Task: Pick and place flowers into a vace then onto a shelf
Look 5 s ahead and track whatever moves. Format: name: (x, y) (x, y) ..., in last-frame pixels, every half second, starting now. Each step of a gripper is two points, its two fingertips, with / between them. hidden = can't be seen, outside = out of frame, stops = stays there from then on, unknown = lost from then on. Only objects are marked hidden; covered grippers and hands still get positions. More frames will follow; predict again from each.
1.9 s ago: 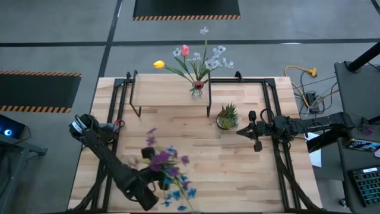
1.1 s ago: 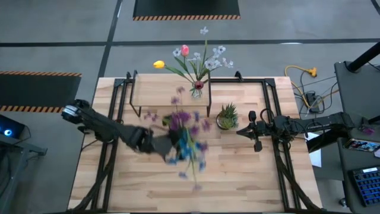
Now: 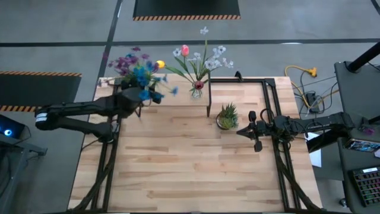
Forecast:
glass vase with purple and blue flowers: (140, 74) (147, 64) (145, 61) (144, 61) stops
robot's left gripper: (148, 78)/(154, 80) (151, 74)/(157, 75) (149, 74)/(155, 75) (148, 74)/(156, 76) (145, 75)/(154, 78) (144, 77)/(153, 82) (137, 83)/(145, 89) (153, 110)/(154, 120) (149, 126)/(149, 126) (153, 124)/(153, 124) (149, 124)/(149, 124)
robot's right gripper: (236, 133)/(236, 133) (236, 133)/(236, 133) (236, 133)/(236, 133) (236, 133)/(236, 133) (236, 133)/(236, 133) (236, 133)/(236, 133) (236, 133)/(236, 133) (236, 133)/(236, 133) (236, 133)/(236, 132) (237, 128)/(237, 128) (238, 124)/(238, 124)

